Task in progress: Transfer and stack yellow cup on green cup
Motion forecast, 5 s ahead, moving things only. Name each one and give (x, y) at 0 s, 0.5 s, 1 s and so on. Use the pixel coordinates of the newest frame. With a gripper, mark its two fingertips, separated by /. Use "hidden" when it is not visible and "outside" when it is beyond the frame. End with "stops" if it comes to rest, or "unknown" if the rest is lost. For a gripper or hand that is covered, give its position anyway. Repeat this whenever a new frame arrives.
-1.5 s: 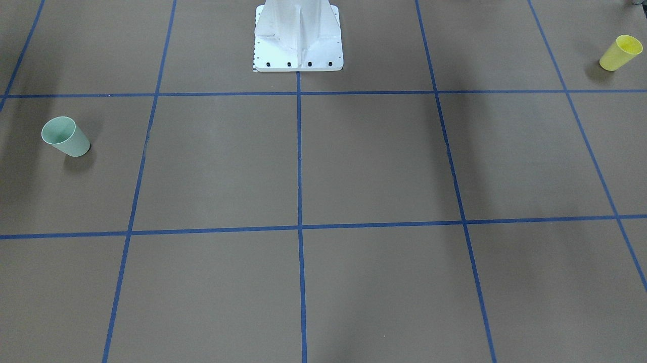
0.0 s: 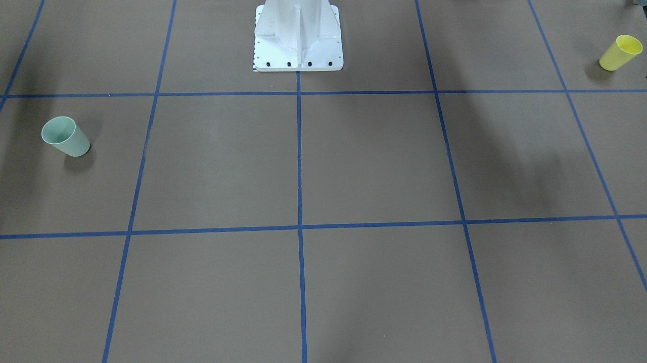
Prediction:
robot's left gripper: outside outside outside outside outside outside (637, 30)/outside (609, 39)/(635, 58) (605, 40)/(629, 59) (608, 44)/(634, 60) (609, 45)/(634, 61)

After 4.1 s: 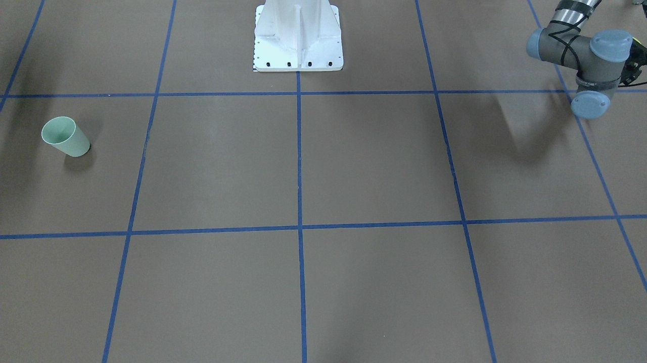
robot's left gripper: (607, 40)/(631, 59) (608, 44)/(634, 60) (610, 45)/(635, 61) (610, 46)/(635, 61) (612, 40)/(638, 54) (608, 39)/(633, 53) (614, 37)/(633, 47) (639, 13)/outside outside outside outside

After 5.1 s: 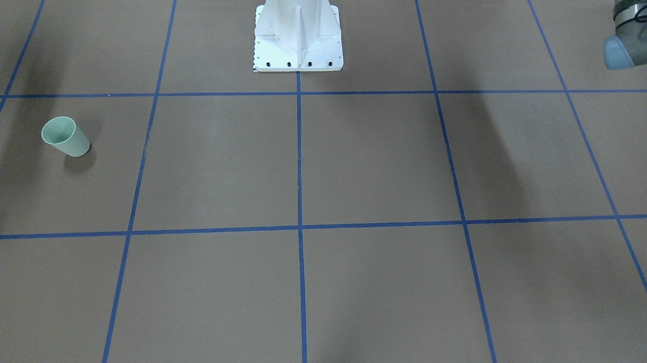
yellow cup: hidden hidden (628, 218) (547, 180) (449, 136) (358, 107) (321, 98) (318, 100) (316, 99) (315, 95) (314, 92)
robot's left gripper: outside outside outside (519, 202)/(482, 180) (435, 157)/(412, 130) (345, 125)/(334, 98) (318, 121)/(308, 94) (316, 123)/(307, 99) (314, 121)/(305, 96) (311, 116)/(303, 91) (311, 111)/(303, 86)
robot's right gripper: outside outside outside outside outside (97, 161)/(53, 179) (217, 126)/(176, 143) (288, 93)/(246, 108) (310, 82)/(270, 97) (311, 85)/(276, 99) (311, 85)/(279, 97)

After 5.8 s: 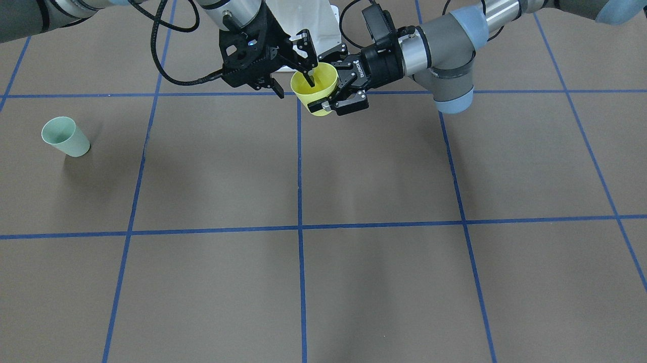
yellow cup: (314, 89) (316, 91) (317, 93) (318, 96) (317, 94) (314, 96) (310, 98) (279, 120) (238, 147) (177, 180) (138, 189)
robot's left gripper: (311, 107)/(303, 83) (312, 108)/(305, 85) (315, 113)/(307, 90) (315, 116)/(308, 93) (314, 115)/(307, 92) (315, 115)/(307, 88) (318, 117)/(308, 86) (321, 122)/(309, 90) (345, 151)/(321, 120) (409, 203)/(374, 177) (509, 215)/(467, 200)
robot's right gripper: (312, 84)/(283, 95) (306, 88)/(291, 94) (307, 90)/(290, 96) (302, 94)/(296, 96) (301, 97)/(295, 99) (298, 97)/(293, 99) (292, 98)/(290, 98) (269, 113)/(268, 114) (217, 144)/(216, 145) (152, 174)/(150, 174) (110, 186)/(108, 186)

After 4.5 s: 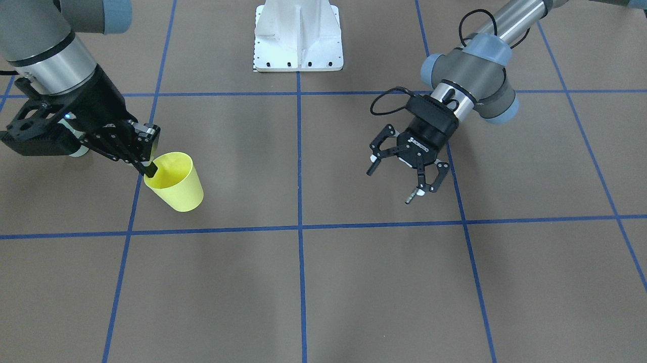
yellow cup: (175, 181) (136, 189) (99, 185) (63, 159) (28, 132) (31, 119) (36, 113) (39, 113) (43, 114) (50, 121) (59, 131)
robot's left gripper: (414, 204)/(378, 179) (513, 215)/(471, 200) (618, 181)/(569, 172) outside/(639, 139) outside outside outside outside stops
robot's right gripper: (150, 175)/(148, 175) (109, 186)/(107, 186) (75, 187)/(73, 187) (32, 165)/(30, 165) outside outside (21, 111)/(19, 111) (25, 111)/(23, 111) (20, 112)/(18, 112) (20, 112)/(17, 113) (35, 110)/(4, 114)

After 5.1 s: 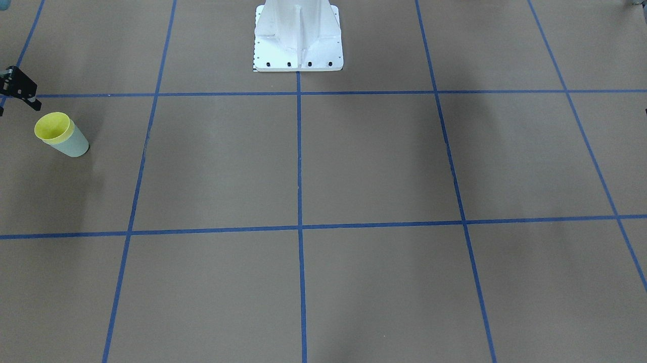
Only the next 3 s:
robot's right gripper: (37, 109)/(2, 115) (19, 127)/outside outside outside outside stops

